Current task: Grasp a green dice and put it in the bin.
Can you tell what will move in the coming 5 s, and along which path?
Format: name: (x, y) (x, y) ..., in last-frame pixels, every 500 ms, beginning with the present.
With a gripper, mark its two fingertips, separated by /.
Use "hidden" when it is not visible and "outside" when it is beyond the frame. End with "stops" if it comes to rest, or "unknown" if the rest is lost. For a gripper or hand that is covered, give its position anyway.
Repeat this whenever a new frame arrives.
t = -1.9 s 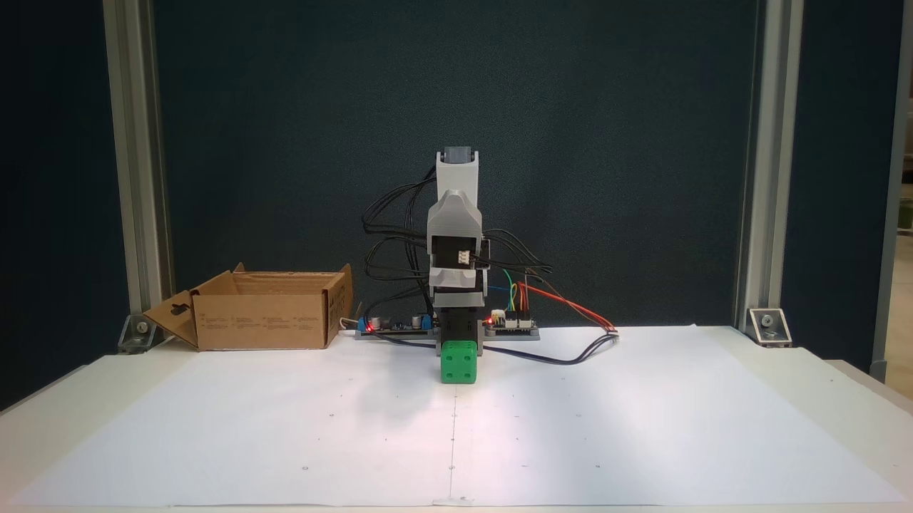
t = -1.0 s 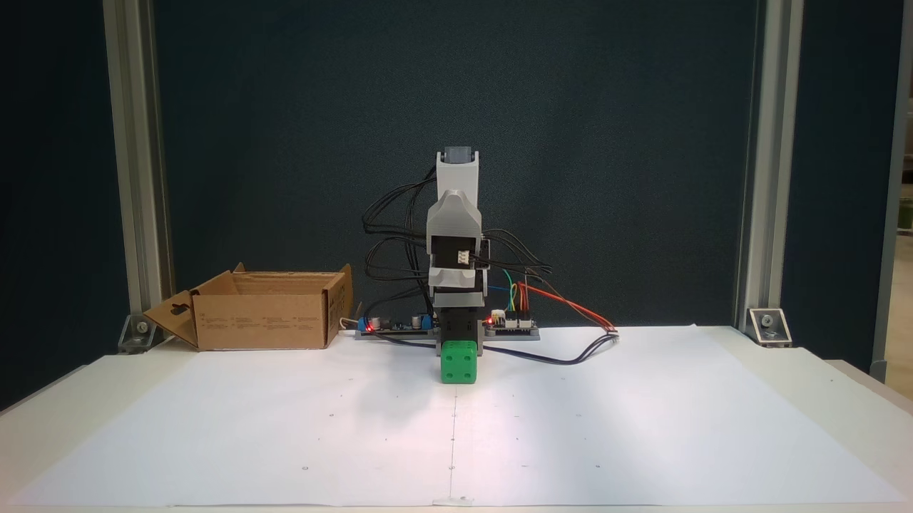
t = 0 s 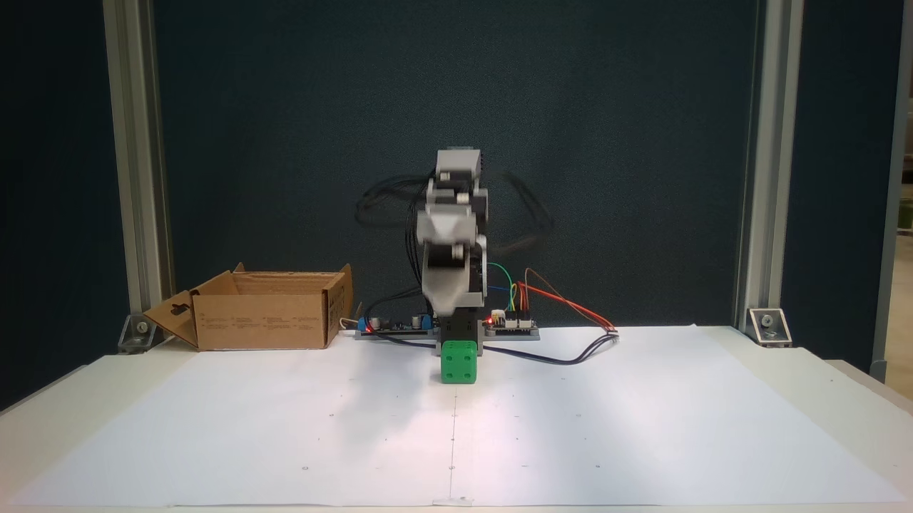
robot gripper: (444, 235)/(442, 313) (444, 201)/(448, 256) (449, 242)/(454, 256) (454, 272)/(456, 281) (456, 300)/(458, 305) (456, 321)/(458, 323) (455, 336)/(457, 334) (452, 351)/(454, 347) (451, 361)/(454, 355) (450, 367)/(454, 360) (449, 378)/(454, 367)

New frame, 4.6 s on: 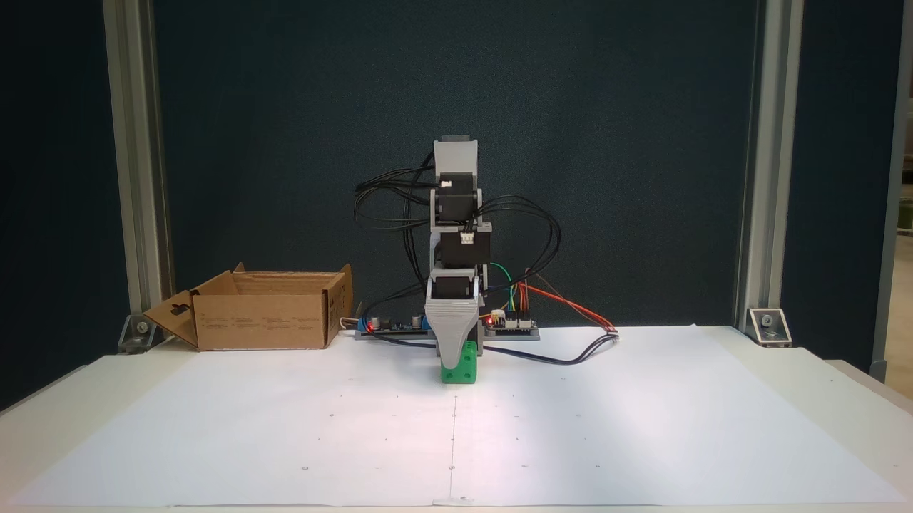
green dice: (458, 362) (458, 362) (458, 362) (458, 362) (459, 321) (429, 224) (321, 222) (295, 239) hidden hidden hidden
robot gripper: (449, 368)/(454, 361) (449, 381)/(454, 369) (449, 383)/(454, 370) (451, 386)/(454, 372) (454, 343)/(456, 336) (415, 238)/(427, 239) (295, 230)/(335, 241) (270, 245)/(312, 255) (256, 264)/(307, 275) (225, 219)/(277, 252) (290, 164)/(328, 227)

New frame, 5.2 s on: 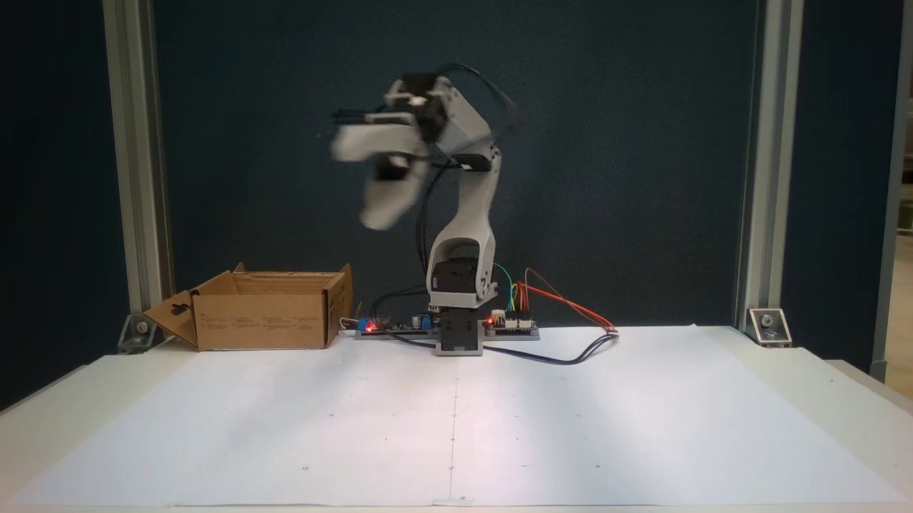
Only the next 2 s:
robot gripper: (337, 154)/(368, 225) (457, 233)/(458, 291) (456, 224)/(455, 290) (446, 209)/(445, 284) (436, 193)/(436, 278)

